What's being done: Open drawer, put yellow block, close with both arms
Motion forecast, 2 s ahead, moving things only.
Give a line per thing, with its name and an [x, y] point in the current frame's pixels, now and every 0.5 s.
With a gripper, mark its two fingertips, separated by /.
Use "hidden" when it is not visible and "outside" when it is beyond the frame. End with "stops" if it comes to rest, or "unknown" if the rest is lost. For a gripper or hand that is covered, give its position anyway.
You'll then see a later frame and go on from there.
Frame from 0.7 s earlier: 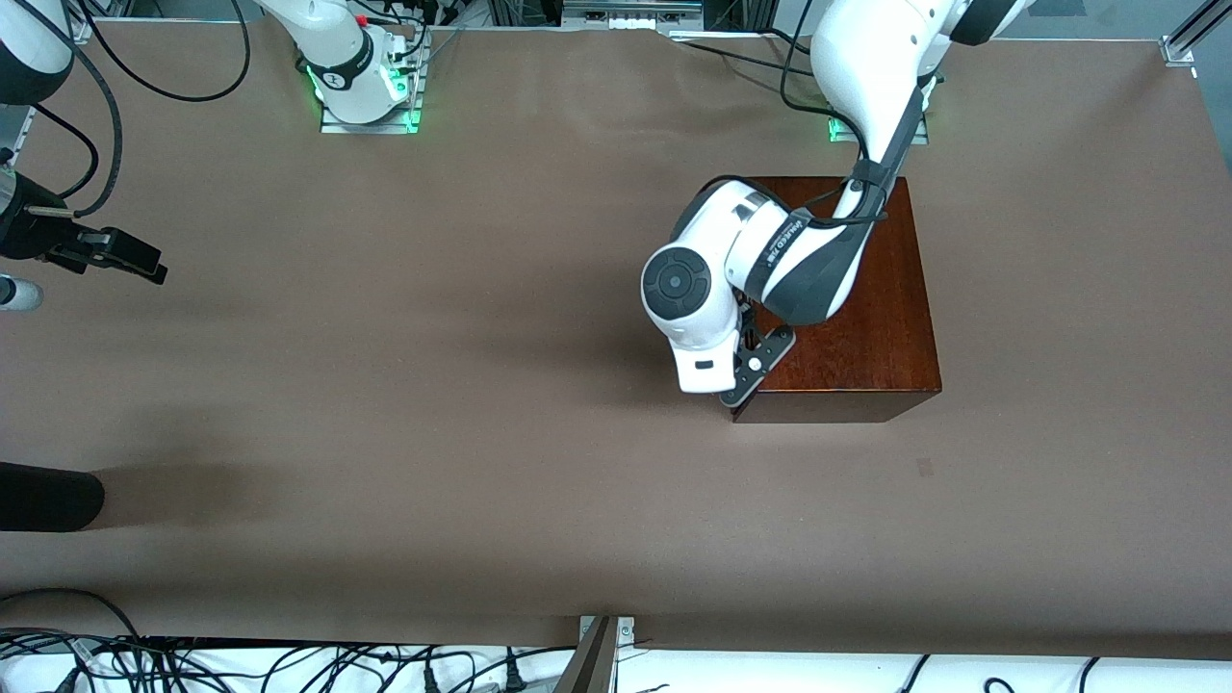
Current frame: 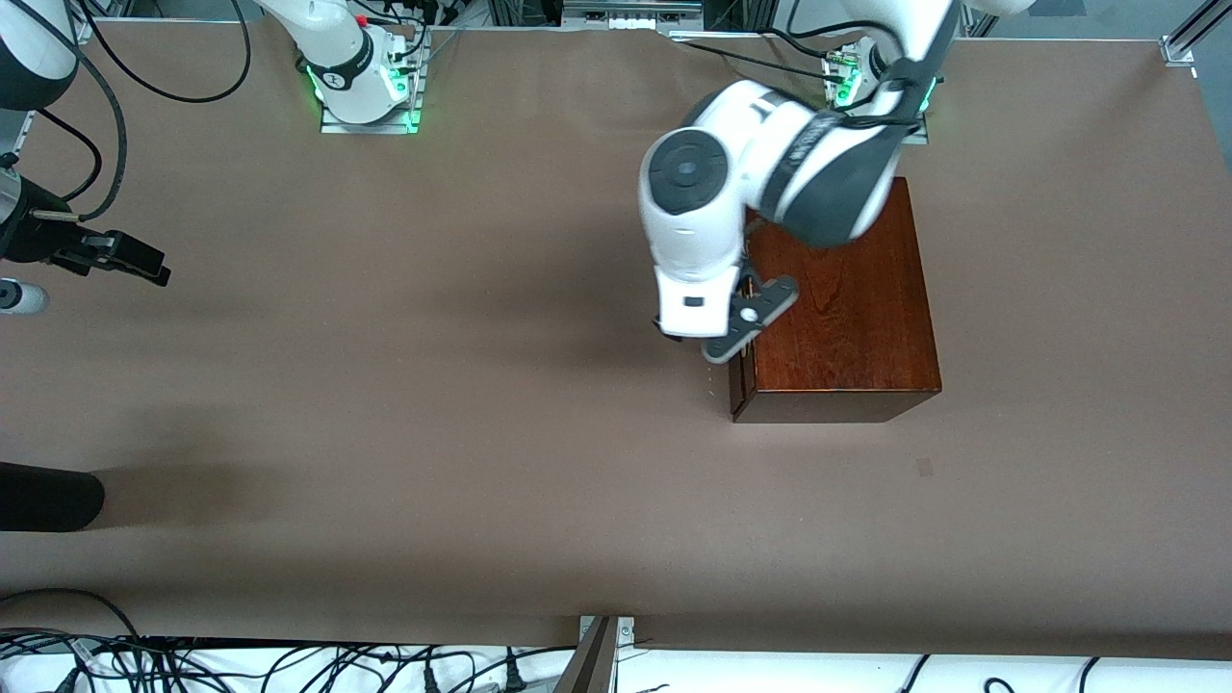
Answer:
robot's left gripper: [692, 331]/[719, 308] [764, 348]/[823, 312] [870, 322]/[937, 297] [970, 288]/[1043, 284] [1021, 294]/[1097, 300]

